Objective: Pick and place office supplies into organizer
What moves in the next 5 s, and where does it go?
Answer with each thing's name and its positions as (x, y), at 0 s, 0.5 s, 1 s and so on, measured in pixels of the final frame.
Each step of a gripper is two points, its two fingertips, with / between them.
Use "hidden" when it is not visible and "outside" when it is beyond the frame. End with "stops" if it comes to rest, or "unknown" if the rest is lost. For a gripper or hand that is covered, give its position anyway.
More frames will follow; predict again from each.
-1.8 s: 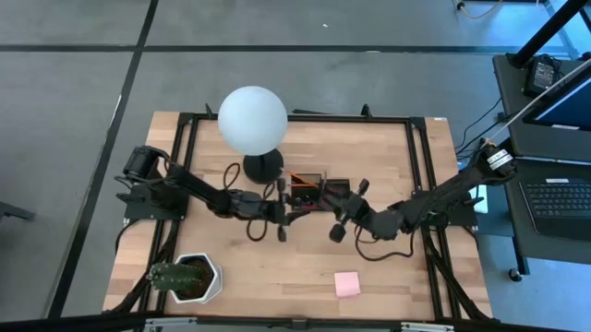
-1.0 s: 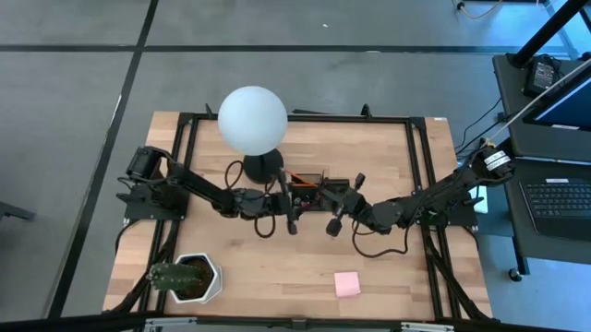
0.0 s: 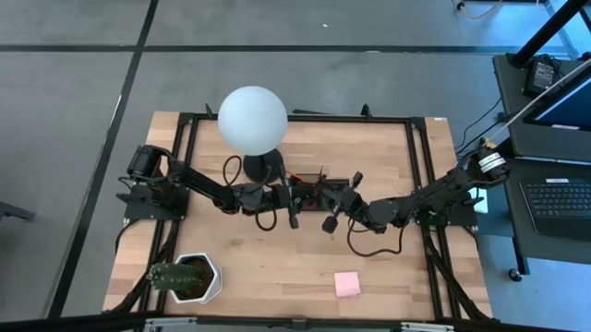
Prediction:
red-handled scissors: (321, 193) (321, 192) (322, 192) (322, 192) (322, 191) (313, 188) (305, 182) (302, 174) (302, 169) (301, 166) (301, 164)
robot's left gripper: (316, 184)/(319, 195) (316, 185)/(317, 190) (315, 187)/(316, 189) (315, 190)/(316, 192) (312, 184)/(313, 186) (293, 180)/(293, 181) (284, 179)/(284, 180) (281, 166)/(280, 166) (281, 159)/(280, 159) (282, 155)/(280, 155) (291, 155)/(290, 155)
robot's right gripper: (315, 188)/(318, 184) (315, 188)/(318, 184) (314, 191)/(317, 186) (313, 197)/(318, 187) (315, 211)/(322, 196) (320, 214)/(327, 200) (325, 218)/(332, 204) (327, 218)/(333, 205) (327, 218)/(334, 204) stops

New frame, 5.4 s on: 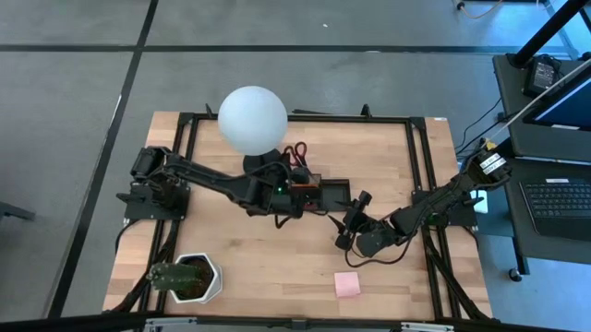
pink sticky note pad: (347, 284) (347, 284) (347, 284) (347, 284) (347, 284) (347, 284) (347, 284) (347, 284) (347, 284) (345, 283) (332, 272)
robot's left gripper: (288, 152)/(286, 152) (289, 155)/(287, 155) (293, 161)/(291, 161) (295, 160)/(290, 161) (292, 166)/(290, 170) (306, 227)/(304, 235) (328, 273)/(325, 281) (333, 288)/(331, 297) (330, 294)/(328, 303) stops
robot's right gripper: (328, 216)/(335, 203) (329, 216)/(336, 203) (331, 215)/(338, 202) (330, 217)/(337, 204) (326, 225)/(332, 211) (346, 268)/(342, 254) (363, 290)/(357, 276) (364, 293)/(357, 279) (362, 296)/(350, 285) (353, 290)/(342, 280) (337, 276)/(331, 263)

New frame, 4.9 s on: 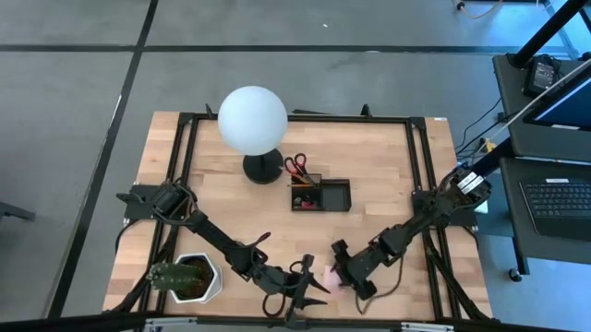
pink sticky note pad: (335, 279) (319, 247) (316, 244) (314, 240) (313, 239) (313, 238) (314, 238) (315, 235) (322, 218) (333, 203) (337, 196)
robot's left gripper: (330, 293)/(327, 302) (311, 255)/(309, 261) (303, 243)/(300, 249) (307, 233)/(302, 238) (307, 235)/(303, 241) (310, 236)/(307, 241) (310, 239)/(308, 242) (307, 242)/(307, 243) (313, 231)/(313, 232) (331, 205)/(331, 205) (339, 198)/(339, 198)
robot's right gripper: (341, 283)/(334, 270) (325, 255)/(323, 241) (321, 248)/(319, 235) (318, 246)/(317, 232) (314, 242)/(314, 229) (312, 242)/(313, 229) (312, 242)/(313, 230) (312, 245)/(314, 233) (334, 234)/(338, 221) (349, 228)/(354, 215) (364, 226)/(371, 214)

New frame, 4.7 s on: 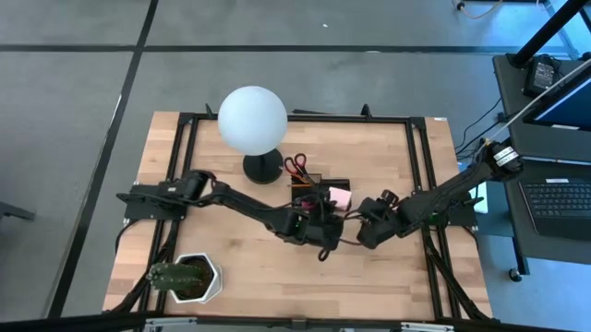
robot's left gripper: (336, 201)/(336, 202) (336, 196)/(336, 196) (333, 198)/(333, 198) (331, 197)/(331, 198) (332, 201)/(332, 206) (333, 201)/(333, 209) (327, 204)/(326, 212) (306, 194)/(306, 200) (270, 190)/(270, 195) (247, 182)/(248, 187) (240, 162)/(242, 167)
robot's right gripper: (361, 223)/(368, 212) (365, 228)/(372, 217) (365, 234)/(372, 223) (364, 234)/(371, 223) (364, 235)/(371, 223) (365, 236)/(372, 224) (364, 237)/(370, 224) (358, 232)/(361, 217) (356, 222)/(357, 206) (360, 203)/(361, 188) (371, 177)/(376, 163)

